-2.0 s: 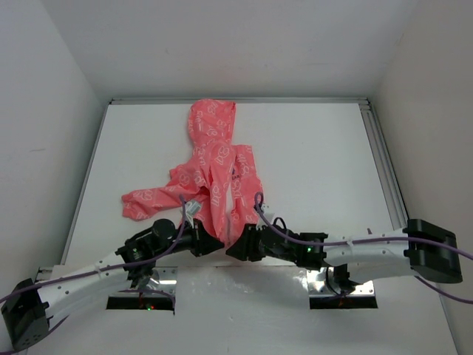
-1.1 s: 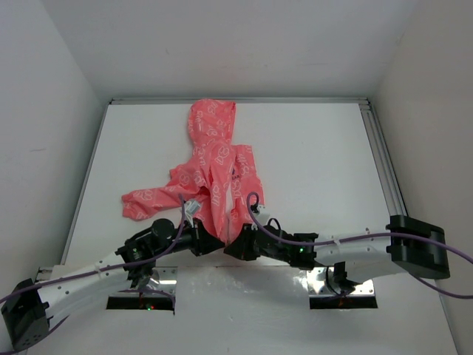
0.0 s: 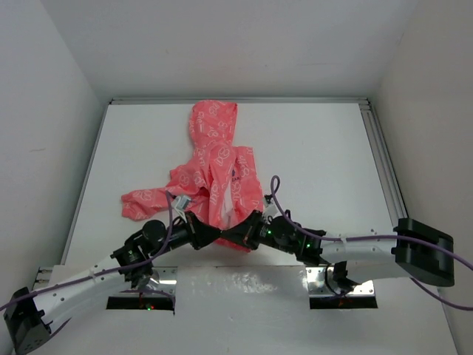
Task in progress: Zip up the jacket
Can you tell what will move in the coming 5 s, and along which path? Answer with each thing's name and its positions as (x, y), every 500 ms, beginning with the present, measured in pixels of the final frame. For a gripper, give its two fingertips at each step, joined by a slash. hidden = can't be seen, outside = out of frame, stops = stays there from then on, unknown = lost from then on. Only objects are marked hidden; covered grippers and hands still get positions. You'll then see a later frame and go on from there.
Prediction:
pink patterned jacket: (209, 177) (210, 178) (208, 178) (210, 179) (217, 175) (239, 160) (247, 158) stops
robot's left gripper: (224, 232)/(224, 232) (223, 234)/(223, 234) (222, 237)/(222, 237) (214, 241)/(217, 242) (186, 213)/(197, 209) (234, 154)/(243, 152) (205, 184)/(215, 182) (218, 222)/(223, 219) (229, 224)/(234, 221) (238, 221)/(242, 217) (241, 216)/(244, 214)
robot's right gripper: (223, 232)/(223, 232) (233, 221)/(233, 221) (215, 208)/(215, 208) (235, 192)/(235, 192) (249, 225)/(249, 225) (236, 228)/(236, 228) (227, 214)/(227, 214) (242, 216)/(242, 216) stops

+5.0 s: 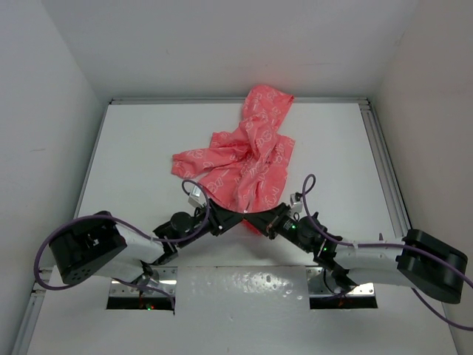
robot's left gripper: (241, 216)/(244, 214) (240, 215)/(242, 212) (240, 212)/(242, 209) (246, 207)/(246, 207) (243, 210)/(243, 210) (237, 212)/(237, 212) (237, 214)/(237, 214) (238, 216)/(238, 216) stops
robot's right gripper: (246, 215)/(246, 215) (249, 211)/(249, 211) (247, 214)/(247, 214) (246, 215)/(246, 215) (251, 213)/(251, 213) (257, 197)/(257, 197) (244, 216)/(247, 216) (234, 225)/(241, 219) (235, 226)/(240, 222) (236, 227)/(239, 224) (240, 222)/(240, 222)

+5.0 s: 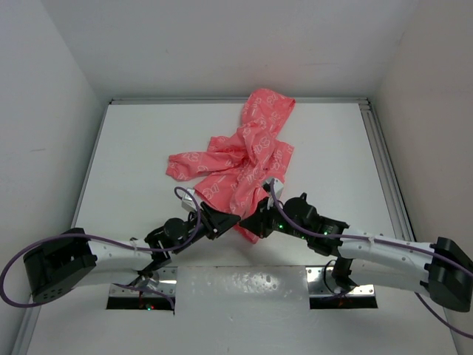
robot's left gripper: (237, 218)/(239, 216) (237, 218)/(238, 217) (237, 217)/(237, 217) (230, 216)/(230, 216) (225, 219)/(225, 219) stops
robot's right gripper: (240, 222)/(240, 222) (243, 223)/(243, 223) (246, 218)/(246, 218) (257, 204)/(257, 204) (243, 224)/(247, 222) (234, 227)/(239, 224) stops

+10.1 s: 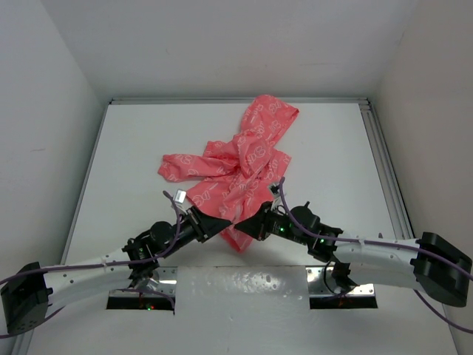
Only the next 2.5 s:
pink patterned jacket: (241, 169) (241, 169) (240, 169) (249, 168) (266, 165) (260, 169)
robot's left gripper: (228, 220)/(229, 219) (228, 220)/(228, 220) (225, 220)/(225, 220) (191, 201)/(191, 201) (178, 207)/(178, 207) (184, 193)/(200, 189)
robot's right gripper: (236, 225)/(236, 225) (237, 222)/(237, 222) (243, 202)/(243, 202) (276, 152)/(276, 152) (317, 125)/(317, 125) (266, 137)/(292, 138)

